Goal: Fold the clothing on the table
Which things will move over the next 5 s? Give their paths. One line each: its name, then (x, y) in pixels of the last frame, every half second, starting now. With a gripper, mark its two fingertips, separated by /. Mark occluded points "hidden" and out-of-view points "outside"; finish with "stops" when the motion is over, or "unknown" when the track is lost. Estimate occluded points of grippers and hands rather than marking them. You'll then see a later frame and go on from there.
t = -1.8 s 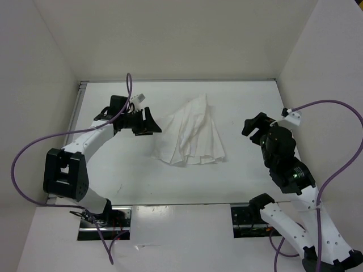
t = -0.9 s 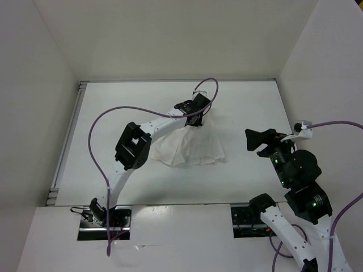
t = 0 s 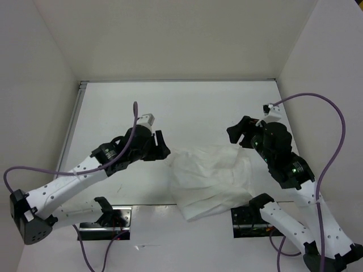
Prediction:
white pleated skirt: (210, 178) (210, 178) (195, 165) (186, 160) (178, 156) (171, 153) (170, 152) (177, 149) (186, 140) (194, 143) (193, 151)
robot's left gripper: (158, 152)/(170, 152) (202, 158)/(202, 158) (188, 151)/(188, 151) (155, 143)/(155, 143) (162, 112)/(173, 113) (168, 118)/(175, 123) (172, 117)/(178, 122) (179, 122)/(179, 122) (187, 95)/(187, 95) (203, 123)/(203, 123) (183, 90)/(184, 91)
robot's right gripper: (228, 128)/(241, 131) (232, 128)/(246, 132) (237, 127)/(250, 132) (226, 132)/(240, 135) (219, 137)/(232, 140) (220, 138)/(233, 141) (220, 139)/(232, 142) (221, 135)/(233, 138) (226, 129)/(238, 133) (259, 113)/(272, 121) (256, 116)/(269, 123)

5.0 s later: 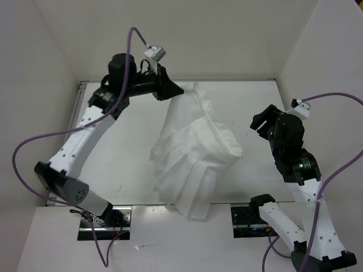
white pleated skirt: (193, 151) (184, 155) (179, 158) (179, 158) (186, 151) (222, 128) (228, 135) (200, 138) (196, 143) (204, 151) (204, 150)
robot's left gripper: (183, 90)/(184, 91) (170, 115)/(176, 113) (175, 130)/(180, 129) (171, 125)/(177, 124) (169, 127)/(175, 125) (165, 124)/(170, 123) (157, 124)/(162, 123) (139, 118)/(145, 115) (140, 119)/(146, 117) (160, 131)/(166, 129) (177, 106)/(183, 107)
robot's right gripper: (255, 116)/(269, 123) (241, 121)/(252, 126) (223, 138)/(229, 140) (213, 140)/(218, 142) (213, 139)/(213, 139) (241, 89)/(241, 89) (210, 109)/(210, 109) (213, 101)/(213, 101) (223, 117)/(223, 117) (226, 119)/(226, 119) (233, 121)/(233, 121)

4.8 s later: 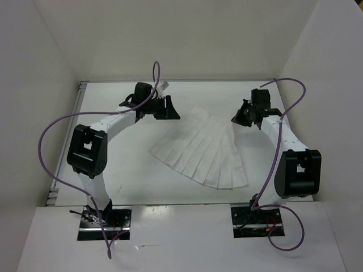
white pleated skirt: (204, 150) (204, 150) (204, 150) (204, 151) (201, 154) (199, 156) (199, 156) (199, 156) (202, 142) (201, 130) (191, 149)
robot's left gripper: (174, 117)/(179, 117) (179, 108)/(186, 109) (192, 106)/(197, 107) (197, 111)/(198, 111) (194, 112)/(194, 112) (176, 122)/(176, 122) (174, 125)/(174, 125) (172, 125)/(172, 125) (171, 124)/(171, 124) (158, 55)/(158, 55) (152, 111)/(152, 111)
robot's right gripper: (232, 120)/(232, 120) (232, 122)/(232, 122) (233, 123)/(233, 123) (233, 124)/(233, 124) (238, 125)/(241, 126) (237, 126)/(241, 128) (228, 127)/(232, 128) (226, 121)/(230, 123) (224, 120)/(224, 120) (243, 58)/(243, 58) (232, 106)/(232, 106)

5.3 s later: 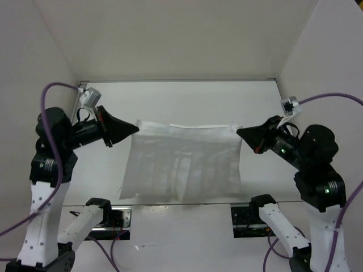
white pleated skirt: (183, 162) (183, 154) (183, 149) (183, 156) (183, 168) (182, 145) (180, 141) (178, 152) (176, 153) (171, 167) (170, 175)
robot's left gripper: (139, 125)/(139, 125) (151, 116)/(151, 116) (154, 110)/(154, 110) (152, 123)/(152, 123) (149, 140)/(149, 140) (154, 107)/(154, 107) (153, 115)/(153, 115) (150, 104)/(150, 104) (148, 107)/(148, 107) (141, 132)/(141, 132) (134, 154)/(137, 153)
robot's right gripper: (238, 128)/(238, 128) (219, 117)/(219, 117) (217, 110)/(217, 110) (221, 124)/(221, 124) (220, 143)/(220, 143) (219, 119)/(219, 119) (219, 117)/(219, 117) (216, 120)/(216, 120) (216, 115)/(216, 115) (205, 147)/(205, 147) (203, 177)/(205, 177)

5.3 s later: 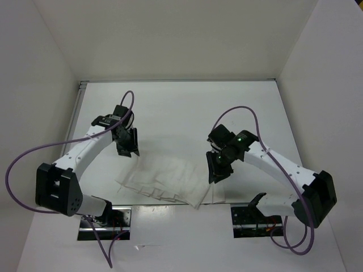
white pleated skirt: (170, 177) (171, 176) (179, 164) (179, 153) (179, 143) (178, 136) (178, 136) (180, 134) stops
robot's left gripper: (131, 156)/(138, 154) (147, 160)/(147, 160) (156, 157)/(156, 157) (155, 125)/(155, 125) stops
robot's right gripper: (210, 182)/(213, 182) (202, 175)/(203, 175) (202, 153)/(202, 153) (209, 120)/(213, 121) (214, 125)/(219, 126) (210, 129)/(215, 131) (211, 134)/(216, 135) (214, 127)/(214, 127) (214, 120)/(215, 121) (214, 122)/(217, 122) (214, 124)/(214, 124)

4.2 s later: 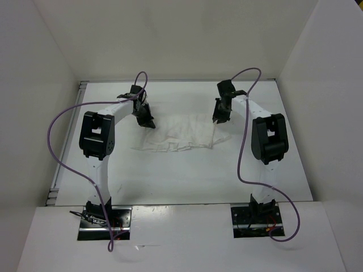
white pleated skirt: (181, 133) (181, 132) (181, 132) (181, 127) (181, 127) (181, 127) (183, 129) (181, 130) (173, 131) stops
robot's left gripper: (154, 127)/(154, 127) (154, 127)/(154, 127) (154, 127)/(154, 127) (154, 128)/(154, 128) (153, 129)/(155, 128) (157, 123)/(161, 121) (170, 135)/(174, 134) (178, 141)/(181, 140) (157, 131)/(161, 130) (159, 134)/(162, 132) (159, 135)/(162, 134)
robot's right gripper: (214, 122)/(217, 122) (213, 125)/(216, 125) (214, 121)/(214, 121) (214, 106)/(214, 106) (212, 107)/(216, 107) (216, 105)/(220, 105) (213, 115)/(216, 116) (213, 118)/(215, 119) (212, 139)/(218, 141) (208, 135)/(219, 139) (202, 131)/(211, 136)

